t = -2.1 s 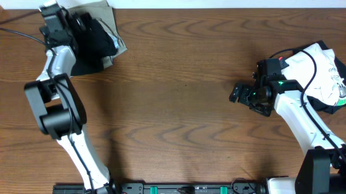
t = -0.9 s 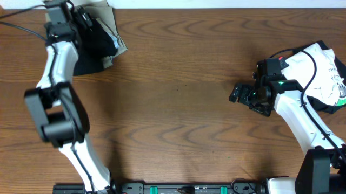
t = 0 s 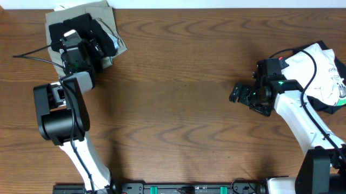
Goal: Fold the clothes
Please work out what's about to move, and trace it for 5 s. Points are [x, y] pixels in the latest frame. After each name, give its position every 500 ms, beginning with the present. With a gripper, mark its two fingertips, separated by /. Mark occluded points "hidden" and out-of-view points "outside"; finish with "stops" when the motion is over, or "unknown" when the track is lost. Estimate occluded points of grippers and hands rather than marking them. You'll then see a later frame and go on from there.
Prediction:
robot's left gripper: [72, 53]/[92, 43] [62, 42]/[85, 32] [45, 62]/[70, 42] [68, 111]/[94, 95] [88, 149]/[113, 135] [89, 153]/[113, 137] [90, 135]/[116, 126] [98, 115]/[125, 115] [98, 105]/[128, 110] [103, 106]/[132, 113] [97, 106]/[126, 110]

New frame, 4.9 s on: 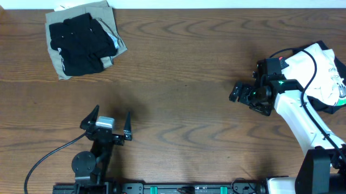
robot's left gripper: [99, 106]/[128, 111] [96, 107]/[125, 109] [89, 110]/[118, 109] stops
robot's right gripper: [231, 96]/[254, 106] [231, 96]/[254, 106] [231, 96]/[254, 106] [231, 96]/[254, 106] [231, 96]/[254, 106] [237, 89]/[261, 100] [247, 104]/[270, 111] [242, 109]/[267, 107] [246, 108]/[274, 104] [245, 111]/[273, 106] [245, 111]/[274, 105]

